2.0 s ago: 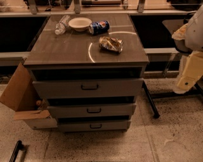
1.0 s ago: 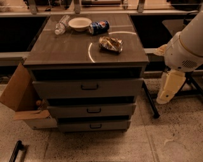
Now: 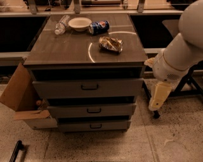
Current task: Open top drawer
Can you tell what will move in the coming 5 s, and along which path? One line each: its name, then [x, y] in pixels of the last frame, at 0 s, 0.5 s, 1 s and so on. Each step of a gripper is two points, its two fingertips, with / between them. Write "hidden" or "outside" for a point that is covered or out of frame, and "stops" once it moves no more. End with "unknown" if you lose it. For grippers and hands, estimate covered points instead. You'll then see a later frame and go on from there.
robot gripper with yellow fingers: [145, 63]/[152, 109] [136, 72]/[145, 114] [132, 76]/[141, 114] [128, 76]/[137, 113] [123, 76]/[132, 112] [119, 75]/[128, 108] [116, 74]/[125, 106] [116, 78]/[120, 101] [115, 80]/[117, 95] [115, 82]/[117, 93] [115, 83]/[117, 93]

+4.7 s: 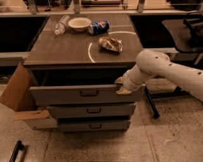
grey top drawer: [88, 87] [88, 87] [88, 88] [88, 88] [88, 88] [88, 88] [87, 90] [87, 93] [87, 96] [87, 98] [87, 98]
robot gripper with yellow fingers: [115, 82]/[117, 92] [115, 83]/[117, 93] [115, 84]/[118, 97] [115, 82]/[120, 102] [115, 75]/[124, 109] [114, 80]/[124, 113] [114, 86]/[122, 112] [115, 94]/[118, 110] [117, 99]/[119, 111] [118, 101]/[120, 113] [118, 102]/[120, 114]

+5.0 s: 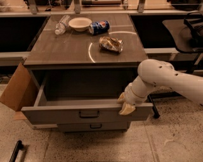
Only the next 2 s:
robot gripper with yellow fingers: [118, 102]/[120, 114] [118, 103]/[122, 118] [119, 96]/[127, 122] [123, 84]/[135, 122] [132, 70]/[146, 113]

